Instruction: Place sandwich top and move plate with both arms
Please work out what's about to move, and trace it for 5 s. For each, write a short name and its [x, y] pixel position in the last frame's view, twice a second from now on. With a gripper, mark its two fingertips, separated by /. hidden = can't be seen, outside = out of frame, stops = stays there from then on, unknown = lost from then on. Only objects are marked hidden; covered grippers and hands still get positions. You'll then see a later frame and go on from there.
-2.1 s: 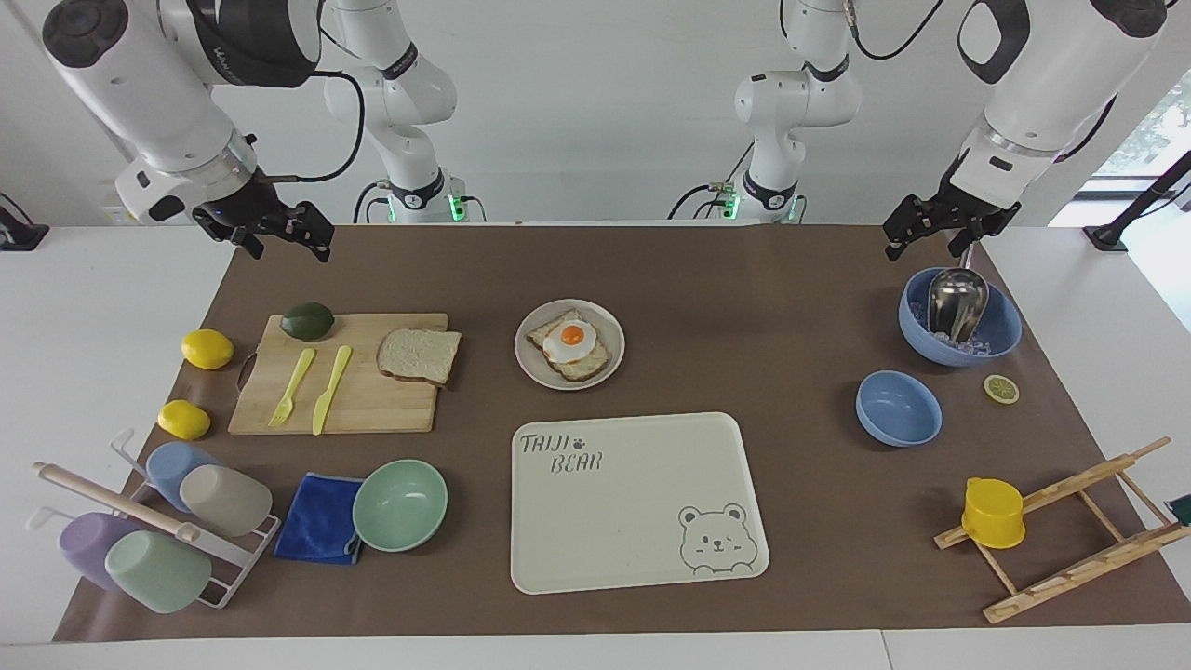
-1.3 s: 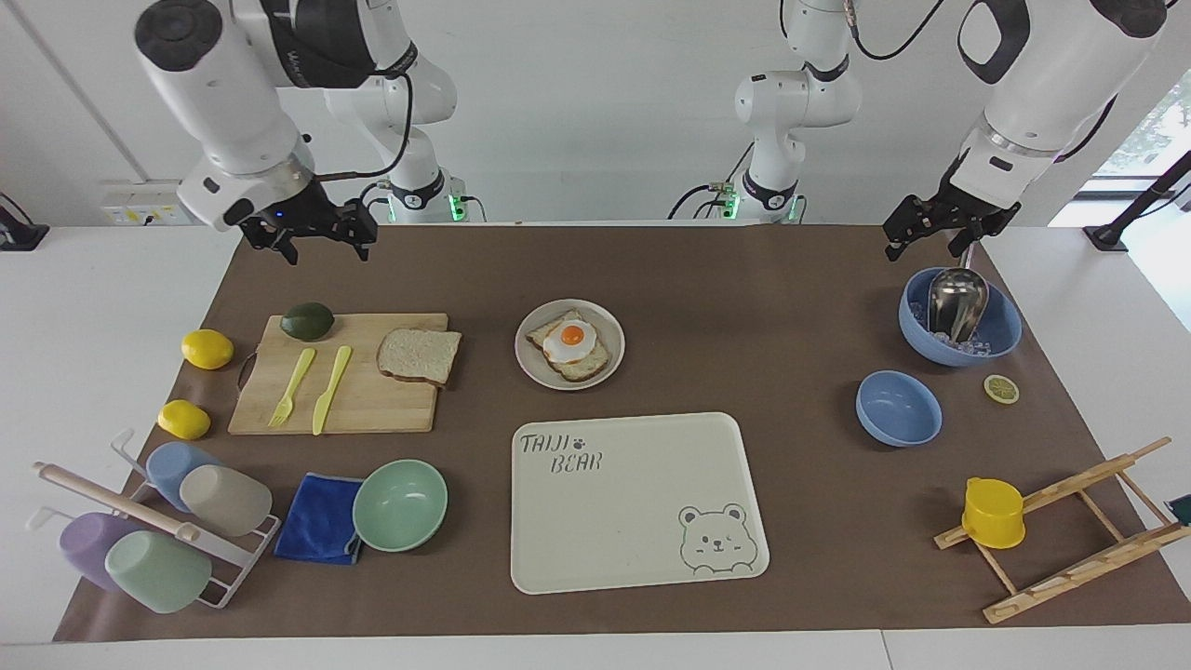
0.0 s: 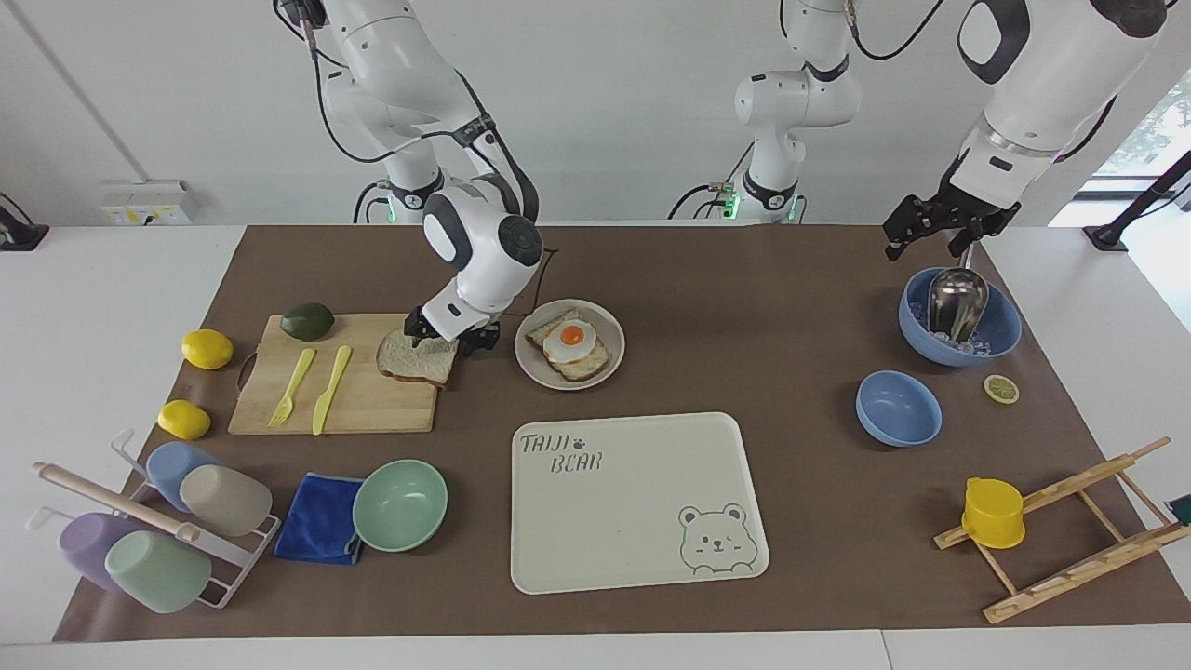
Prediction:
plain bread slice: [419, 354] [417, 356] [415, 356] [435, 350] [497, 340] [541, 337] [557, 337] stops
robot's left gripper: [895, 256]/[953, 252] [895, 256]/[953, 252] [895, 256]/[953, 252] [895, 256]/[953, 252] [895, 256]/[953, 252] [895, 256]/[953, 252] [895, 256]/[953, 252] [895, 256]/[953, 252] [890, 257]/[948, 253] [858, 269]/[911, 263] [741, 301]/[787, 301]
robot's right gripper: [417, 344]/[464, 353] [420, 346]/[466, 356] [421, 351]/[457, 358] [429, 350]/[437, 352] [519, 319]/[524, 320] [549, 324]/[553, 324] [563, 330]/[567, 330] [568, 333]/[586, 333] [573, 323]/[618, 322] [465, 297]/[522, 302] [327, 252]/[387, 258]

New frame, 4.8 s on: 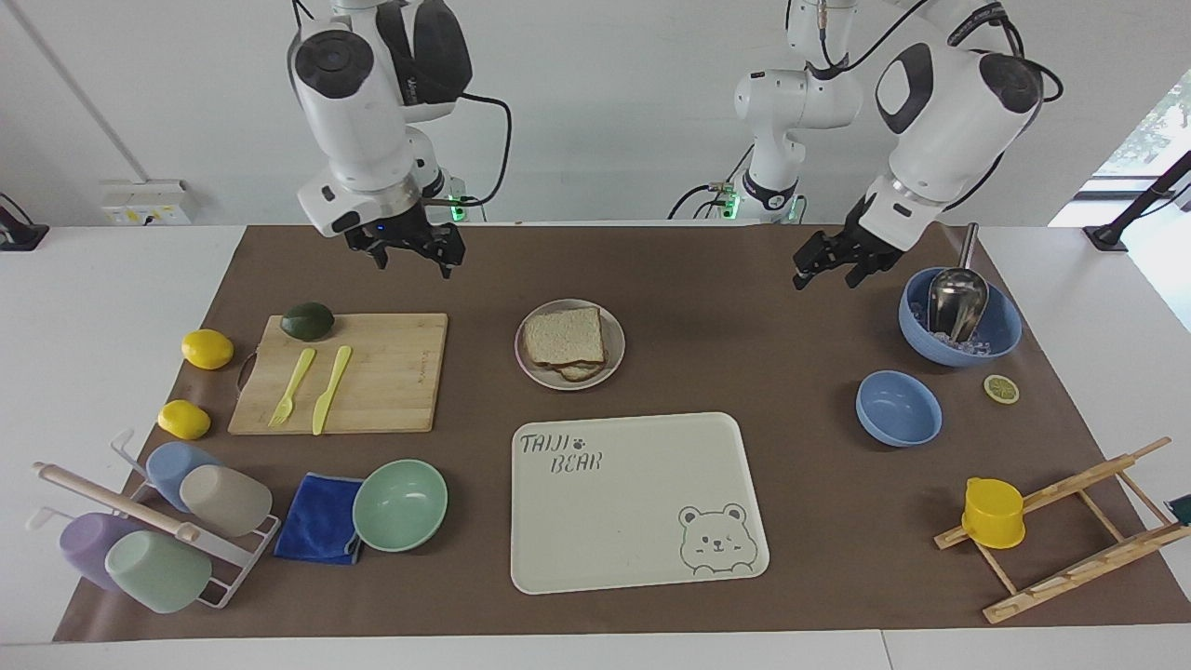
plain bread slice: [564, 337] [564, 337] [564, 337] [564, 337] [564, 337] [561, 335] [564, 338] [602, 365] [623, 434] [634, 474] [636, 484]
round off-white plate: [569, 344] [569, 344] [569, 344] [569, 344] [569, 344] [567, 341] [571, 343] [608, 371] [627, 438] [638, 476] [639, 485]
bread slice with fried egg: [569, 344] [569, 344] [569, 344] [569, 344] [569, 344] [567, 343] [570, 345] [608, 373] [627, 438] [638, 476] [640, 485]
robot's left gripper: [802, 285]/[850, 283] [684, 318]/[729, 321] [629, 330]/[672, 334] [611, 335]/[652, 338] [608, 334]/[635, 337] [610, 335]/[620, 336] [615, 336]/[616, 336] [661, 356]/[662, 356] [681, 416]/[682, 416] [692, 459]/[693, 459] [685, 463]/[702, 458]
robot's right gripper: [386, 265]/[445, 273] [304, 254]/[364, 261] [284, 266]/[345, 269] [259, 263]/[320, 269] [256, 267]/[318, 270] [243, 265]/[307, 267] [247, 264]/[311, 263] [237, 263]/[302, 262] [220, 261]/[287, 258] stops

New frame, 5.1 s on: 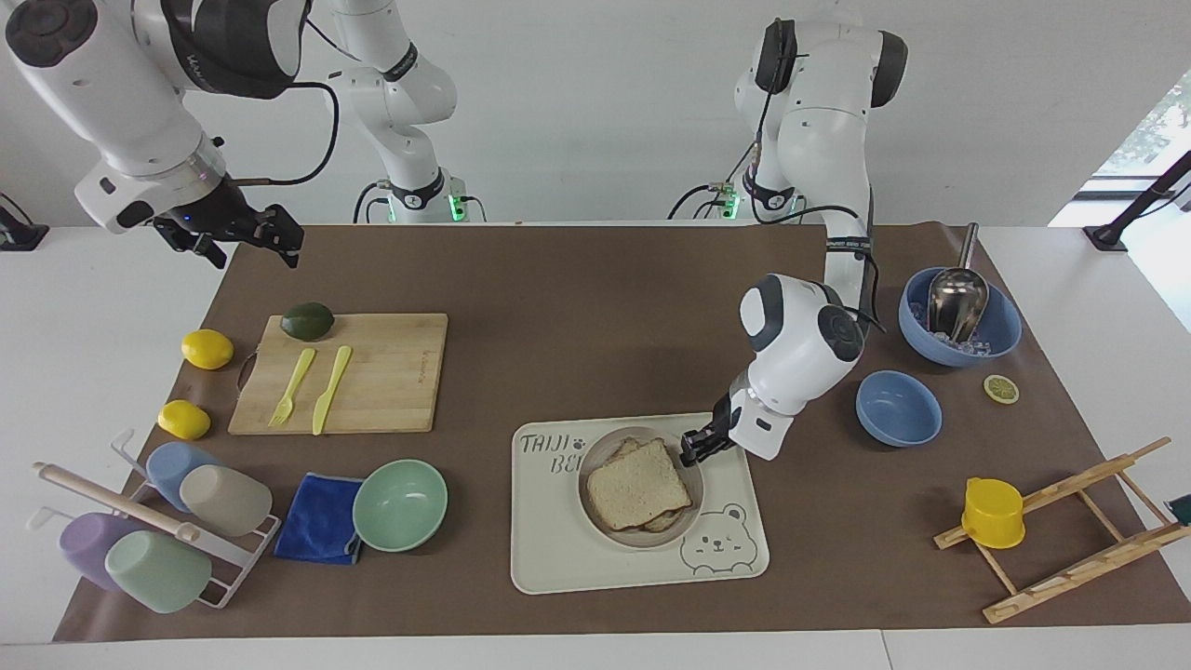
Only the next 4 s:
robot's left gripper: [686, 463]/[708, 457] [765, 447]/[803, 431] [836, 371]/[882, 356] [879, 295]/[930, 281] [894, 251]/[949, 243] [891, 234]/[950, 231] stops

